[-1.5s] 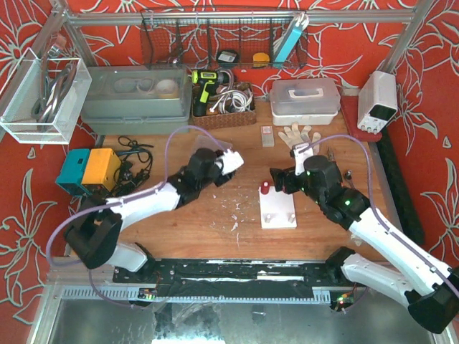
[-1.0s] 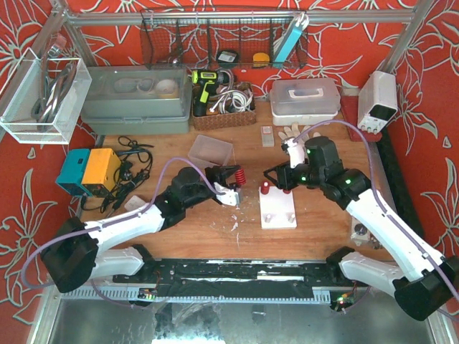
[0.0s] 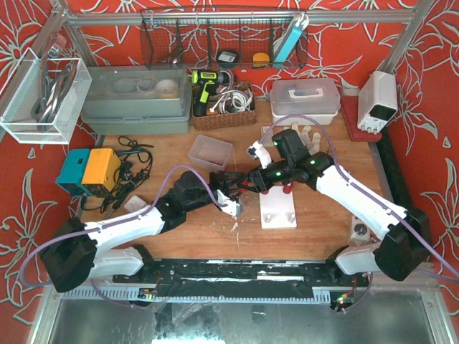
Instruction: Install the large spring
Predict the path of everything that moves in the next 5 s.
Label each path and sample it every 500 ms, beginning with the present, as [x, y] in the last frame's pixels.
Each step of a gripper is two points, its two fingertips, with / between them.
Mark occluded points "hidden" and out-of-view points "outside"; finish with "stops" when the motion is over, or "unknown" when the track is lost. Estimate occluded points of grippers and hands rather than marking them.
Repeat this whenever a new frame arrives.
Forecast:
large red spring: [242, 186] [248, 181] [254, 177] [273, 181] [302, 199] [299, 205] [298, 208] [296, 210] [296, 213] hidden [293, 220]
robot's left gripper: [245, 176]/[244, 189] [245, 174]/[245, 187] [243, 174]/[243, 191] [224, 156]/[243, 183] [209, 165]/[234, 172] [205, 174]/[229, 179] [205, 174]/[229, 180] [205, 174]/[229, 180] [205, 174]/[229, 180] [205, 174]/[229, 180] [200, 162]/[222, 161]
robot's right gripper: [238, 186]/[245, 181] [237, 184]/[242, 180] [237, 186]/[241, 182] [268, 181]/[275, 177] [296, 200]/[305, 198] [290, 208]/[299, 205] [292, 209]/[301, 208] [289, 211]/[298, 210] [289, 213]/[298, 212] [285, 212]/[303, 210] [275, 193]/[304, 182]

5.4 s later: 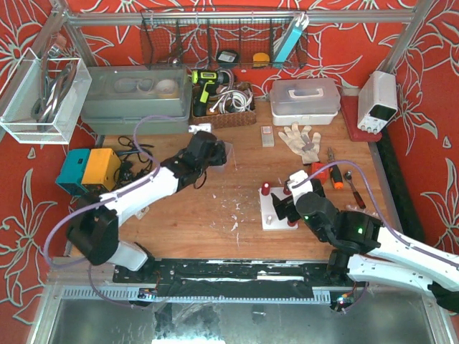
large red spring: hidden hidden hidden hidden [214, 166] [216, 166] [216, 168] [218, 170] [219, 178] [212, 174] [212, 174]
small clear plastic tub: [211, 153] [211, 153] [211, 153] [211, 155] [211, 158] [212, 159] [212, 162] [214, 165] [216, 170] [209, 166] [209, 166]
robot's left gripper: [203, 147]/[223, 146] [200, 141]/[213, 134] [215, 155]/[223, 143] [208, 166]/[216, 155] [209, 170]/[217, 160] [210, 169]/[217, 160] [209, 173]/[219, 163] [211, 175]/[221, 166] [213, 171]/[220, 165] [202, 169]/[208, 162] [200, 164]/[209, 154]
robot's right gripper: [273, 194]/[301, 179] [269, 196]/[296, 180] [269, 192]/[295, 179] [266, 191]/[292, 179] [264, 192]/[290, 180] [264, 192]/[290, 180] [264, 191]/[290, 179] [264, 191]/[289, 179] [259, 194]/[283, 182] [237, 179]/[247, 173] [227, 177]/[233, 174]

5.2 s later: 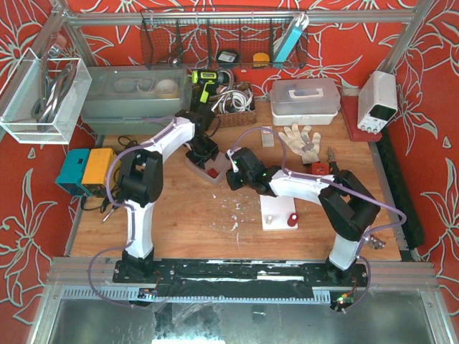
large red spring: [212, 173] [212, 173] [212, 173] [212, 169] hidden [221, 137] hidden hidden hidden hidden hidden
robot's left gripper: [204, 169]/[214, 160] [209, 177]/[219, 169] [212, 182]/[221, 175] [213, 175]/[219, 170] [204, 156]/[211, 151] [221, 142]/[229, 143] [242, 174]/[247, 182] [248, 176]/[253, 185] stops
robot's right gripper: [227, 176]/[232, 173] [227, 174]/[232, 172] [227, 171]/[231, 169] [230, 169]/[235, 167] [243, 157]/[254, 154] [262, 163]/[288, 155] [262, 175]/[279, 167] [248, 183]/[262, 176] [242, 182]/[254, 176] [242, 183]/[253, 176] [243, 183]/[250, 179]

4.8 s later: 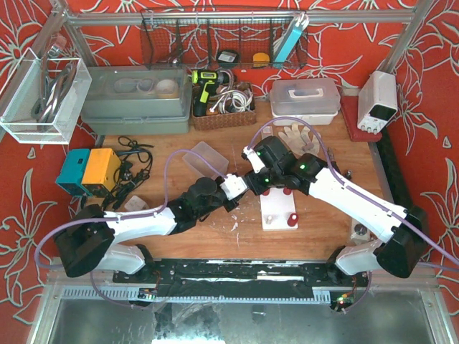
large red spring: hidden hidden [275, 203] [274, 213] [271, 218] stops
robot's left gripper: [246, 179]/[250, 187] [240, 168]/[256, 190] [212, 165]/[237, 179] [205, 169]/[231, 180] [203, 169]/[230, 179] [203, 169]/[230, 179] [196, 156]/[223, 164] [154, 149]/[184, 151] [149, 173]/[176, 176] [153, 172]/[179, 174] [151, 164]/[177, 166]
robot's right gripper: [243, 184]/[250, 180] [249, 182]/[256, 177] [274, 199]/[281, 194] [274, 213]/[281, 208] [269, 216]/[276, 211] [266, 217]/[276, 211] [266, 175]/[294, 164] [312, 147]/[342, 143] [322, 169]/[350, 168] [313, 167]/[340, 166] [316, 164]/[343, 165]

